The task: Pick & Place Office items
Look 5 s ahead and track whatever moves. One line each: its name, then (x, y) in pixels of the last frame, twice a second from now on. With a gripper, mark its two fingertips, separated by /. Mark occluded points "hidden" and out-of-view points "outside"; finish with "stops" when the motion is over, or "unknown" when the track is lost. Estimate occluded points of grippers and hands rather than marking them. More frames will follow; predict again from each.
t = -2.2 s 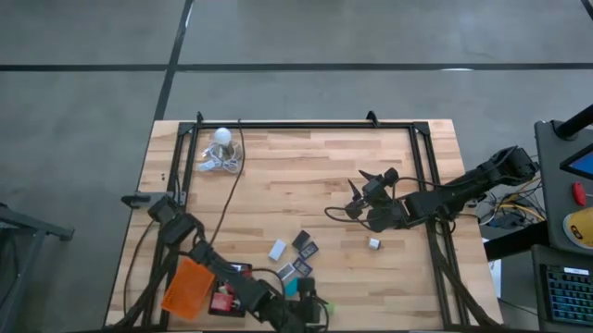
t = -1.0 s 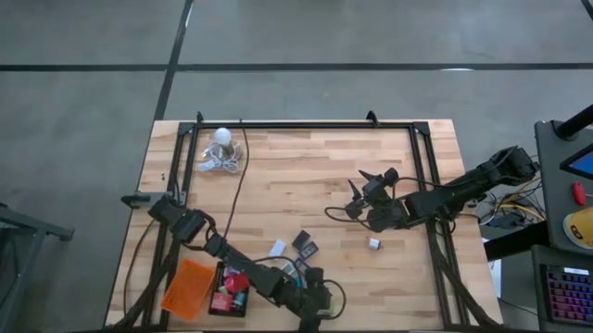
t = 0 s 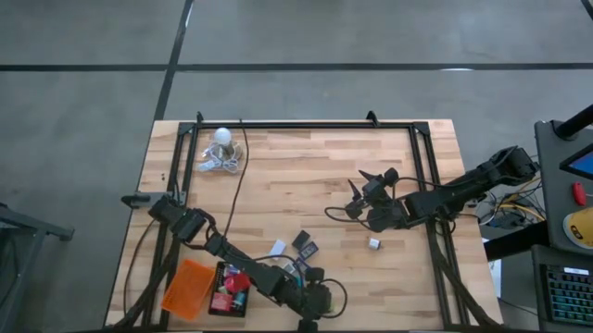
small light green item: (327, 309) (328, 302) (308, 291) (284, 282) (259, 280) (238, 278) (228, 275) (227, 274) (226, 273) (226, 273) hidden
robot's left gripper: (330, 303)/(329, 311) (332, 295)/(331, 304) (314, 283)/(315, 291) (284, 276)/(287, 284) (260, 277)/(265, 284) (235, 274)/(241, 279) (226, 271)/(232, 276) (224, 271)/(234, 279) (224, 270)/(236, 281) (253, 257)/(263, 273) (303, 266)/(306, 285)

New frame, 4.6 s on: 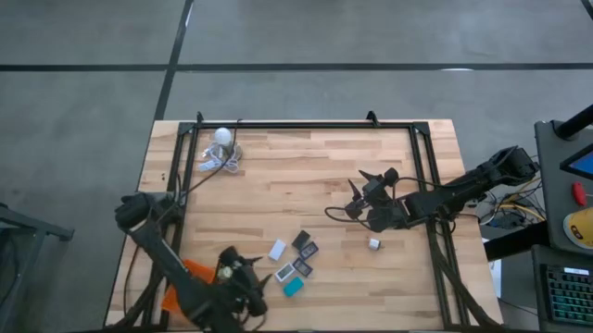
robot's left gripper: (263, 257)/(272, 273) (312, 268)/(313, 287) (321, 244)/(318, 260) (296, 211)/(295, 227) (283, 205)/(282, 221) stops
robot's right gripper: (349, 180)/(358, 172) (349, 180)/(358, 172) (349, 180)/(358, 172) (349, 180)/(358, 172) (348, 180)/(358, 172) (337, 211)/(342, 199) (370, 235)/(379, 228) (372, 248)/(379, 240) (373, 252)/(379, 242) (374, 253)/(380, 243) (370, 248)/(376, 239)

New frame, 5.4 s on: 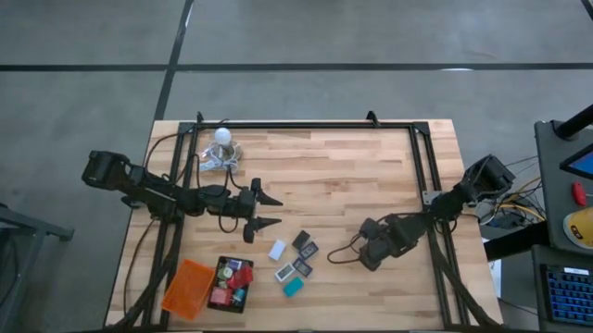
small white cube: hidden hidden (316, 272) (302, 282) (279, 300) (280, 301) (284, 302) (285, 304) stops
robot's right gripper: (370, 247)/(376, 240) (365, 250)/(369, 245) (332, 267)/(334, 261) (297, 291)/(297, 282) (277, 307)/(276, 297) (279, 308)/(278, 299) (281, 306)/(281, 297) (284, 308)/(283, 299) (290, 313)/(290, 302) (288, 311)/(288, 299) (286, 313)/(285, 299)

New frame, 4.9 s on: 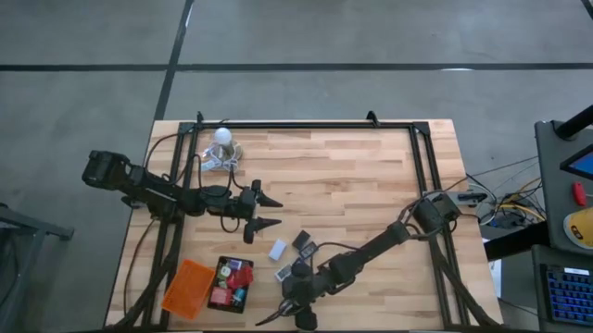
robot's left gripper: (283, 208)/(281, 222) (282, 208)/(281, 223) (282, 211)/(280, 225) (282, 212)/(280, 226) (281, 227)/(276, 242) (282, 244)/(276, 260) (279, 245)/(276, 262) (287, 268)/(286, 285) (289, 289)/(290, 307) stops
robot's right gripper: (286, 313)/(286, 299) (282, 301)/(281, 286) (289, 292)/(287, 276) (324, 248)/(324, 234) (357, 212)/(359, 201) stops

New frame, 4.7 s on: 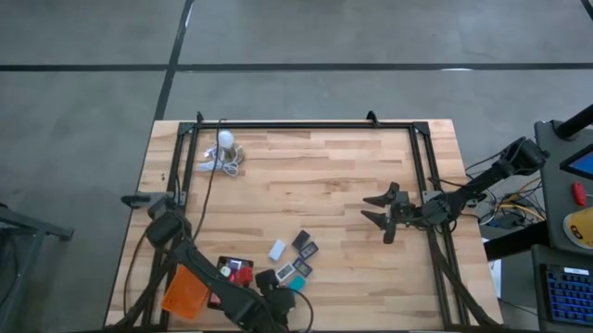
robot's left gripper: (285, 292)/(289, 308) (286, 290)/(290, 306) (287, 292)/(289, 303) (286, 293)/(288, 301) (271, 279)/(274, 287) (244, 274)/(247, 283) (232, 286)/(235, 294) (232, 284)/(235, 292) (232, 284)/(236, 296) (233, 284)/(237, 299) (244, 275)/(249, 291)

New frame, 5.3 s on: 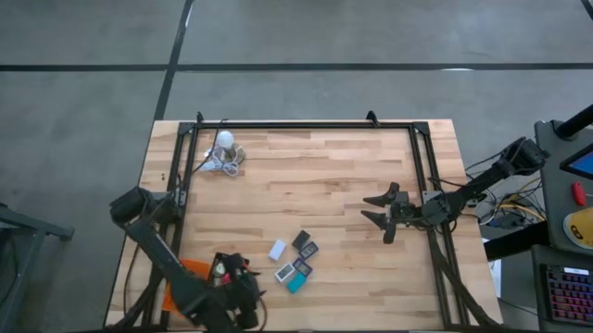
robot's left gripper: (261, 274)/(265, 289) (312, 271)/(311, 287) (305, 223)/(306, 236) (277, 218)/(282, 230) (289, 220)/(297, 234) (294, 232)/(303, 247) (297, 227)/(306, 242) (295, 228)/(303, 243) (293, 230)/(301, 245) (289, 230)/(297, 245) (278, 222)/(288, 236)

